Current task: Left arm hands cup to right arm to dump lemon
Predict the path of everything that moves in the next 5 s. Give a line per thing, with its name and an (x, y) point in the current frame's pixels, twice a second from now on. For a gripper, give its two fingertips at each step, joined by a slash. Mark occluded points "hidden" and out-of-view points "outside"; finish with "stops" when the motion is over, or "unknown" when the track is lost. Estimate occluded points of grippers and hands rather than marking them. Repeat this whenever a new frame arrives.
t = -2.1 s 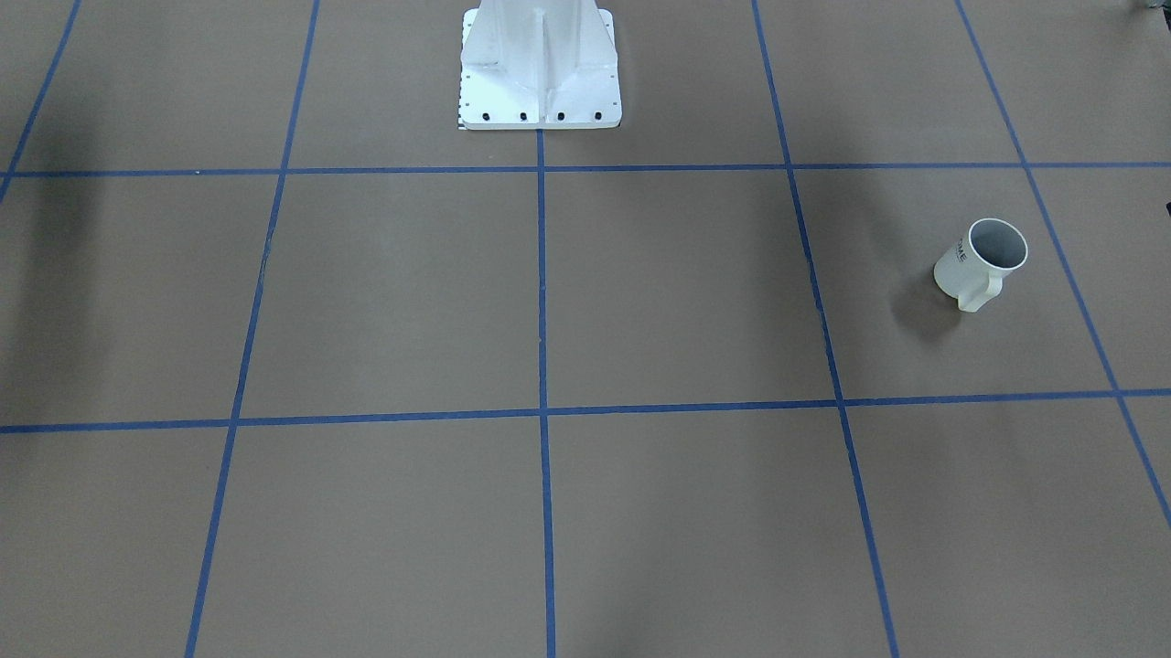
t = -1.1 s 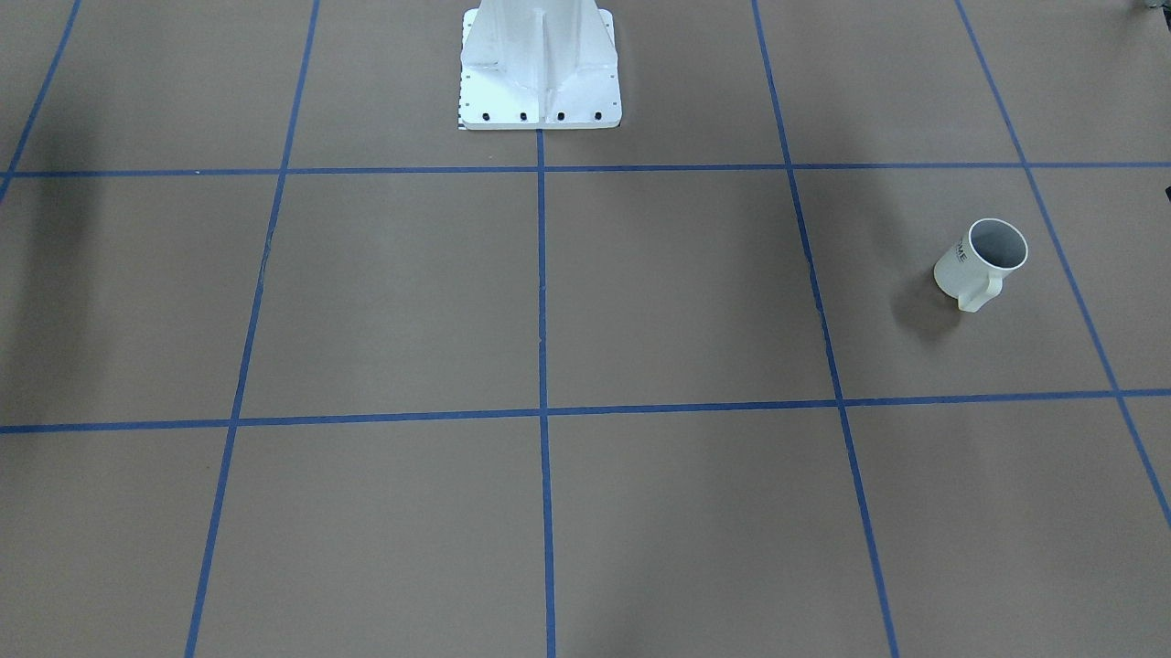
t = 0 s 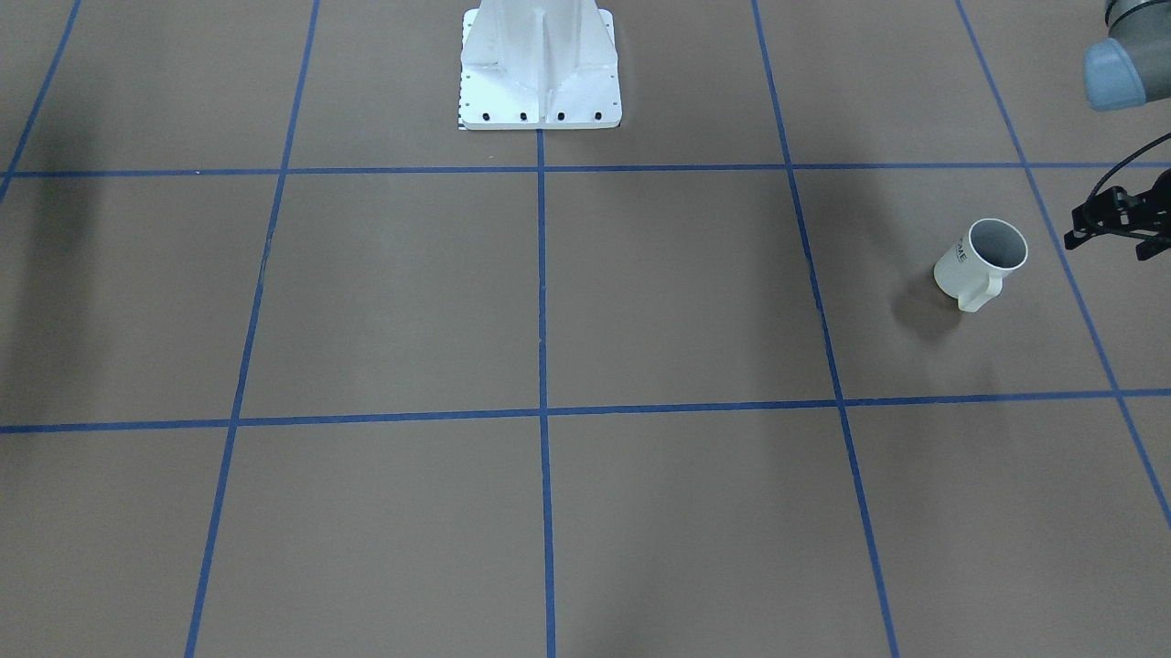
white mug: (979, 263) (979, 263) (979, 263) (979, 263) (947, 268) (914, 273) (837, 282) (715, 294) (617, 305) (587, 309) (557, 313)
yellow-green lemon: hidden hidden hidden hidden hidden hidden hidden hidden (619, 301) (590, 304) (560, 308)
robot's left gripper: (1134, 256)/(1068, 246) (1095, 264)/(1032, 251) (1069, 263)/(1008, 249) (1049, 263)/(993, 249) (1020, 261)/(1003, 257) (978, 262)/(975, 262) (858, 266)/(856, 266) (719, 266)/(716, 267) (638, 291)/(635, 292) (609, 296)/(606, 298) (581, 293)/(578, 294)
robot's right gripper: outside outside outside outside outside outside outside (166, 332)/(88, 369) (355, 291)/(284, 331) (475, 233)/(409, 266) (519, 221)/(453, 249)

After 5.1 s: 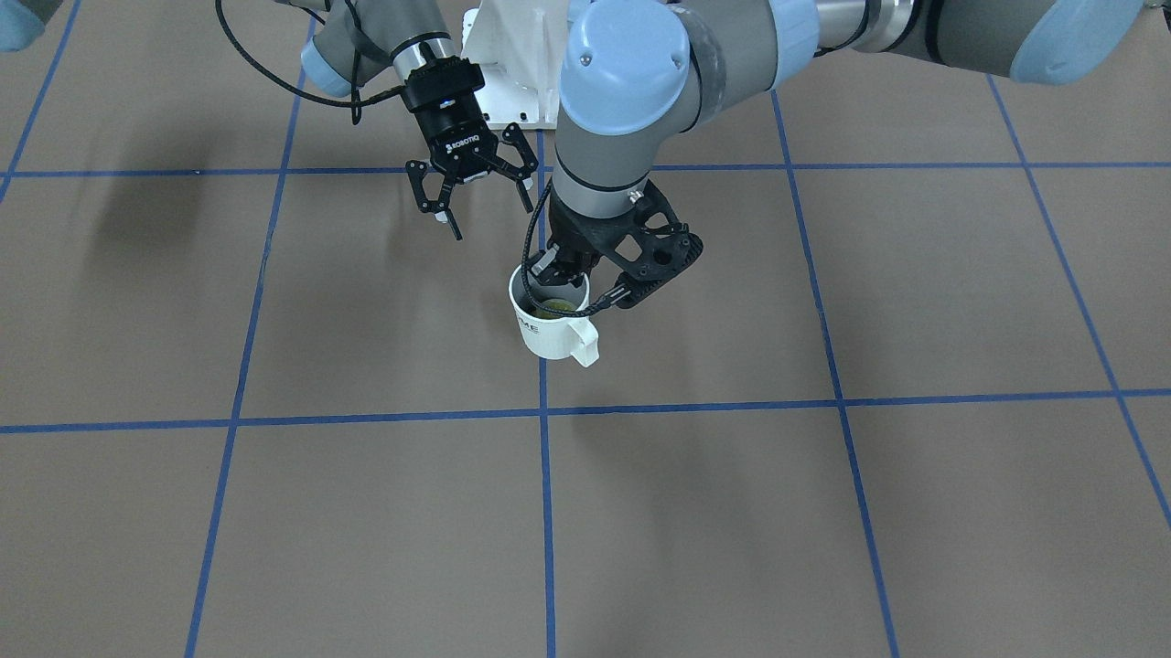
white mug: (551, 314) (524, 285) (511, 265) (499, 247) (491, 235) (489, 232) (487, 229) (484, 227) hidden hidden hidden
yellow-green lemon: (554, 309) (526, 279) (513, 259) (502, 241) (495, 229) (493, 227) (491, 225) (486, 229) hidden hidden hidden
robot's left gripper: (574, 288)/(571, 290) (544, 259)/(541, 260) (527, 234)/(524, 235) (515, 214)/(512, 216) (511, 206)/(508, 208) (507, 202)/(505, 203) (506, 201)/(503, 202) (521, 153)/(469, 174) (559, 131)/(482, 156) (585, 160)/(513, 190) (593, 168)/(523, 198)
robot's right gripper: (522, 225)/(455, 252) (526, 234)/(458, 257) (525, 235)/(456, 258) (524, 239)/(454, 261) (521, 243)/(452, 264) (520, 243)/(451, 264) (518, 248)/(457, 266) (513, 254)/(452, 272) (449, 278)/(383, 297) (192, 341)/(117, 359) outside

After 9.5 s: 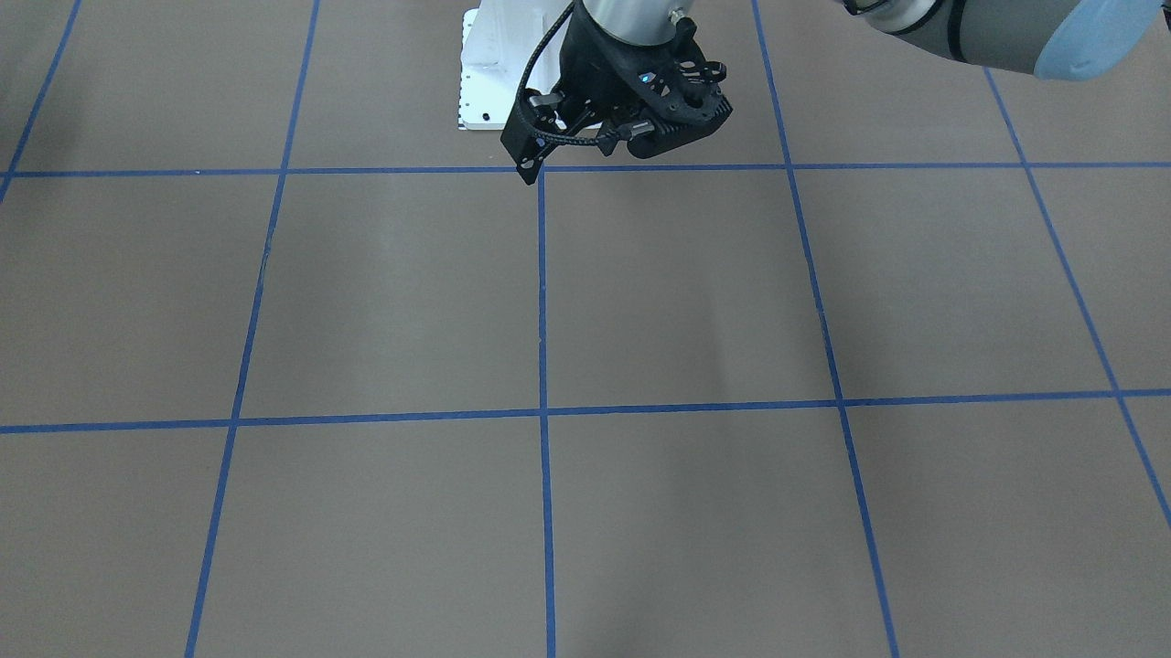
white mug: hidden hidden hidden hidden hidden (400, 355) (470, 305) (533, 261) stops
robot's left gripper: (595, 160)/(522, 186) (589, 158)/(516, 184) (587, 158)/(515, 184) (617, 177)/(546, 205) (658, 212)/(592, 243) (668, 227)/(599, 253) (635, 231)/(565, 258) (590, 236)/(519, 265) (590, 226)/(524, 257) (576, 214)/(521, 240) (568, 218)/(529, 236)
robot's right gripper: outside outside outside outside (260, 431)/(231, 442) (462, 369)/(405, 379) (540, 312)/(477, 317) (561, 286)/(498, 289) stops

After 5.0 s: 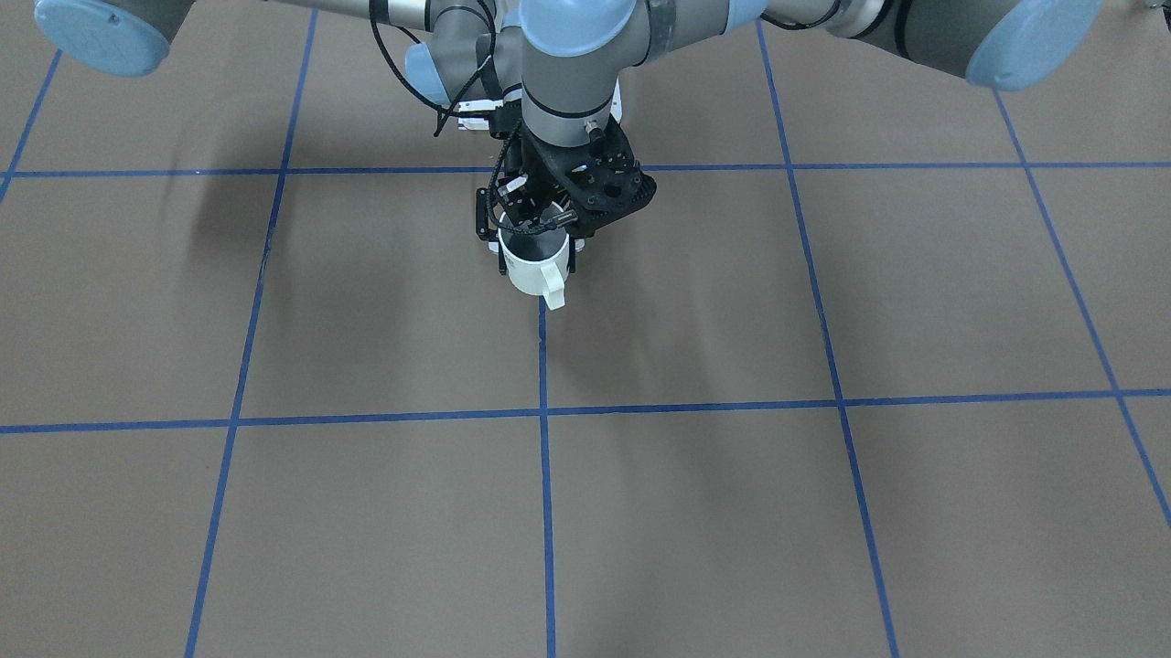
white mug: (534, 260) (533, 260) (532, 260) (531, 260) (531, 260) (573, 247) (645, 225) (757, 227) (891, 241) (975, 266) (971, 272)
robot's left gripper: (570, 217)/(527, 236) (564, 223)/(537, 236) (564, 225)/(539, 237) (562, 226)/(542, 236) (552, 228)/(549, 229) (548, 210)/(545, 211) (649, 196)/(646, 197) (822, 214)/(819, 215) (968, 231)/(965, 231) (1015, 256)/(1013, 256) (1008, 261)/(1006, 261)
robot's right gripper: (563, 284)/(500, 287) (561, 286)/(497, 288) (559, 287)/(496, 289) (559, 286)/(496, 289) (559, 288)/(489, 290) (540, 297)/(471, 297) (501, 292)/(431, 298) (379, 311)/(302, 324) (168, 302)/(78, 322) (32, 257)/outside (30, 240)/outside

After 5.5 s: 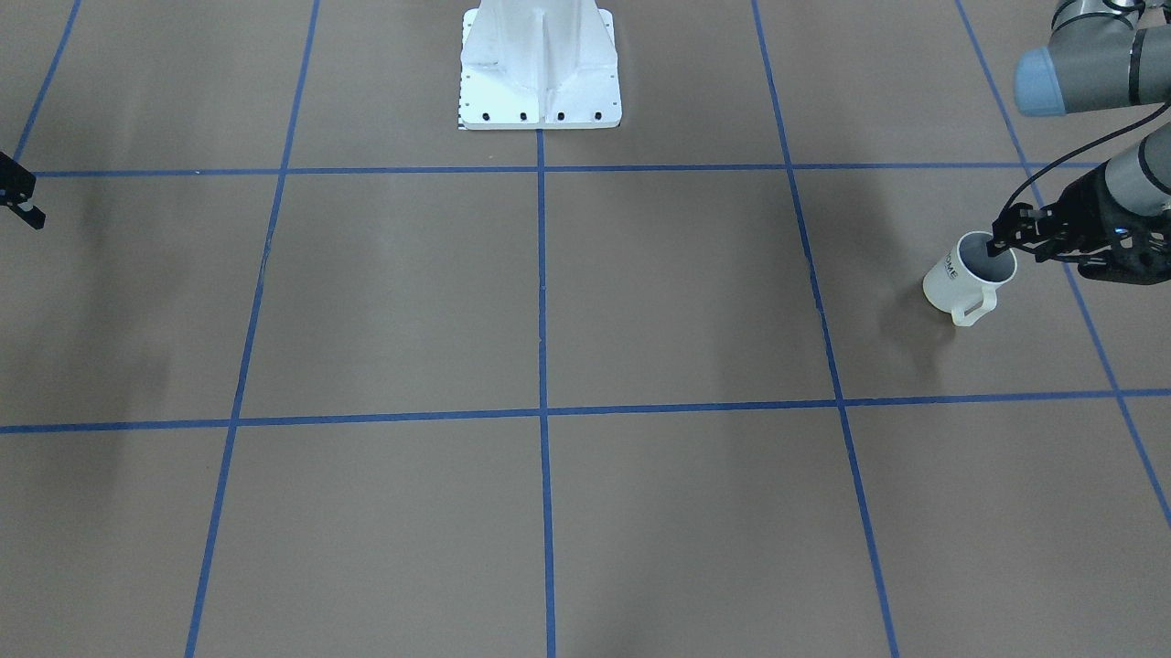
robot's left gripper: (1032, 259)/(992, 255) (1121, 235)/(1054, 228) outside/(1148, 222) outside/(1155, 218) outside/(1156, 224) outside/(1157, 221) outside/(1157, 217) outside/(1154, 200) outside/(1155, 203) outside/(1157, 212) outside/(1164, 237)
robot's right gripper: (17, 239)/outside outside outside outside outside outside outside stops

